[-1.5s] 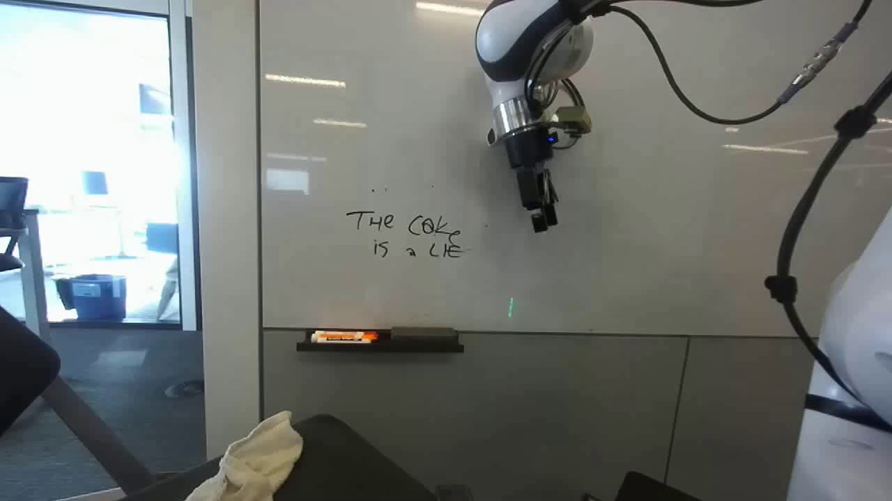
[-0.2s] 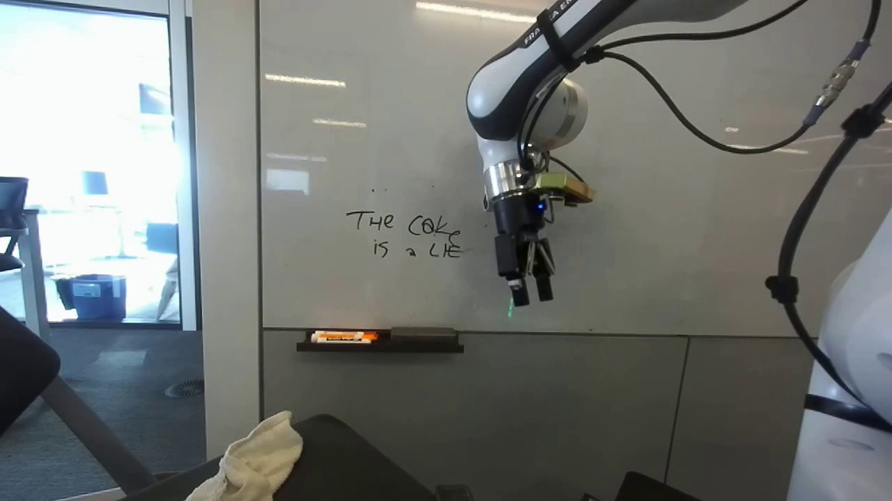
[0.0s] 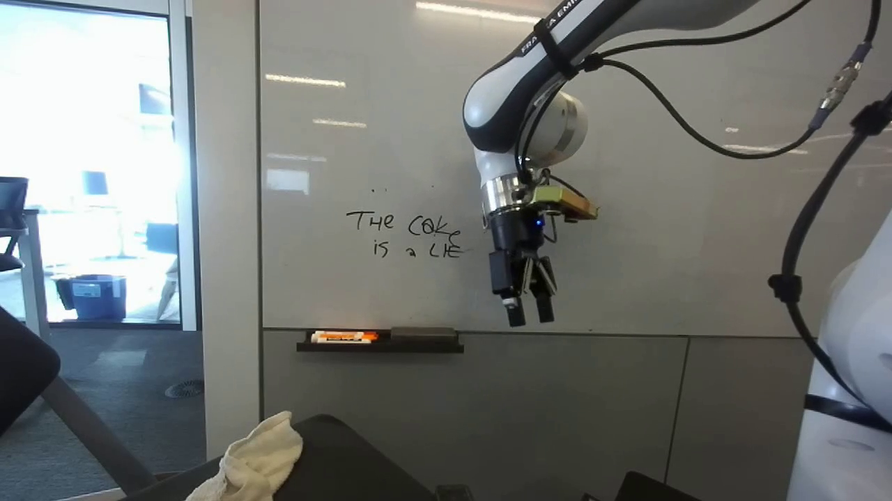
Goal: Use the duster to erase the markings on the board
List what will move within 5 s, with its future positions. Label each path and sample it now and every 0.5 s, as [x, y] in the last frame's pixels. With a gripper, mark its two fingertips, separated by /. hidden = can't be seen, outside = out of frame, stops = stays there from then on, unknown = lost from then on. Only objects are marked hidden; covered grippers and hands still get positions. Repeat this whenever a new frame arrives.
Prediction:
black whiteboard duster: [456, 497] [456, 497] [456, 497] [456, 497] [456, 497] [456, 497] [453, 496] [467, 479] [499, 394] [499, 323] hidden
gripper: [548, 320]/[523, 325] [519, 432]/[472, 447] [435, 475]/[365, 498] [482, 492]/outside outside outside outside [470, 477]/outside [498, 379]/[471, 410] [498, 298]/[477, 333] [462, 248]/[444, 283]

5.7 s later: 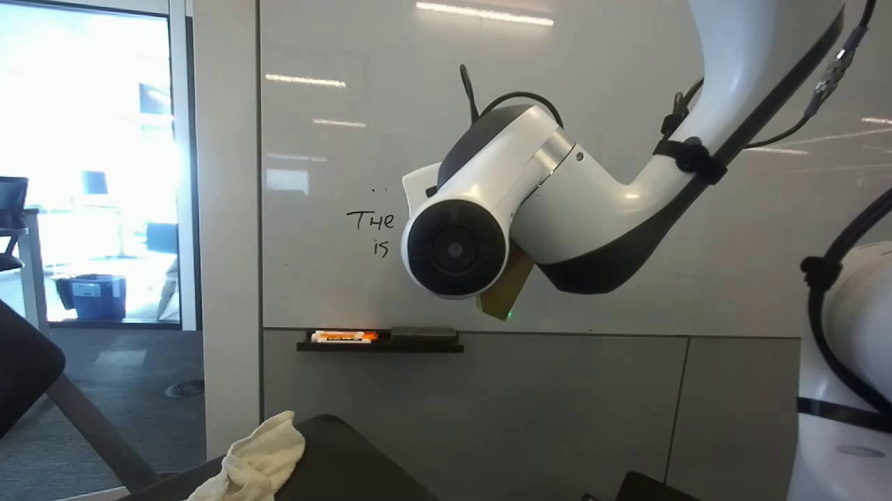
gripper: [454, 224]/[441, 251] [436, 221]/[424, 248] [411, 224]/[400, 251] [400, 232]/[390, 257] [395, 234]/[386, 257] [394, 224]/[384, 248] [400, 200]/[389, 224] [430, 230]/[420, 253] [434, 234]/[423, 256] [430, 231]/[418, 253] [388, 229]/[377, 252]

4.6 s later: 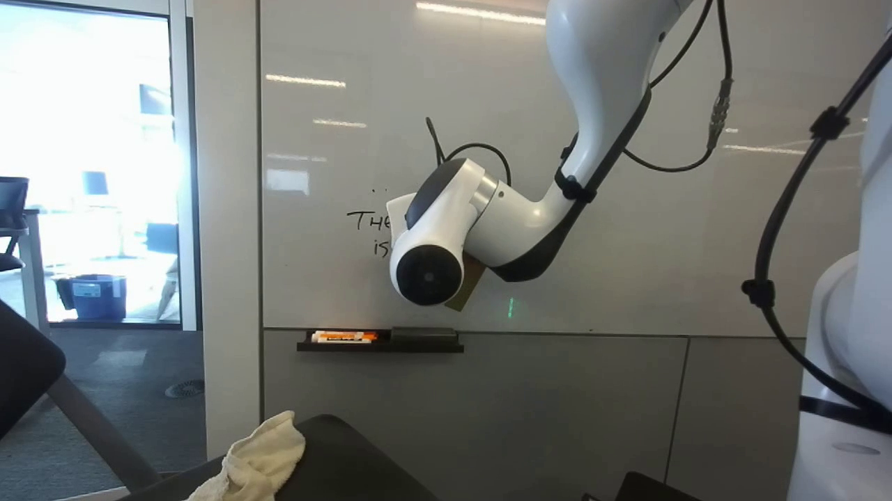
gripper: [424, 228]/[412, 250] [382, 233]/[371, 256] [369, 228]/[358, 250] [398, 220]/[386, 242] [454, 214]/[442, 235] [438, 217]/[426, 238] [394, 223]/[381, 244] [376, 213]/[363, 235] [396, 229]/[384, 251] [439, 242]/[428, 264] [441, 289]/[428, 310]

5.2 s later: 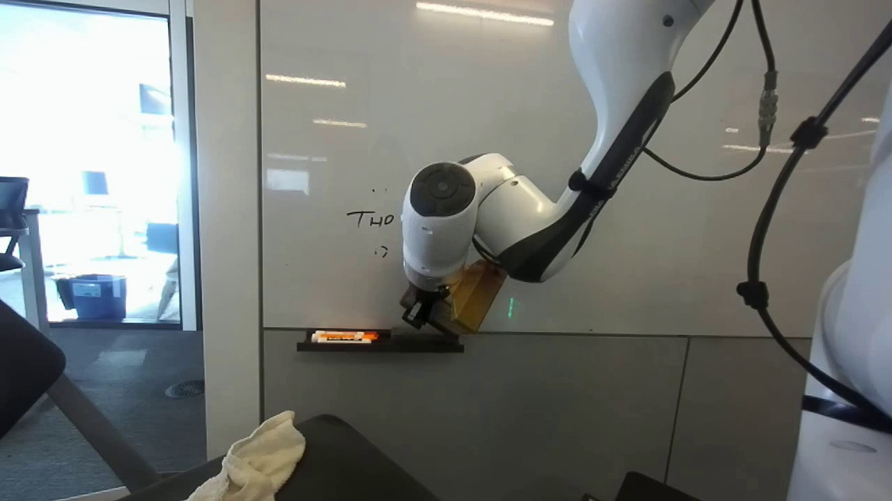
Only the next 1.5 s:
black whiteboard duster: [432, 313] [423, 398] hidden hidden
gripper: [434, 299]/[420, 320] [421, 382]/[409, 409] outside outside

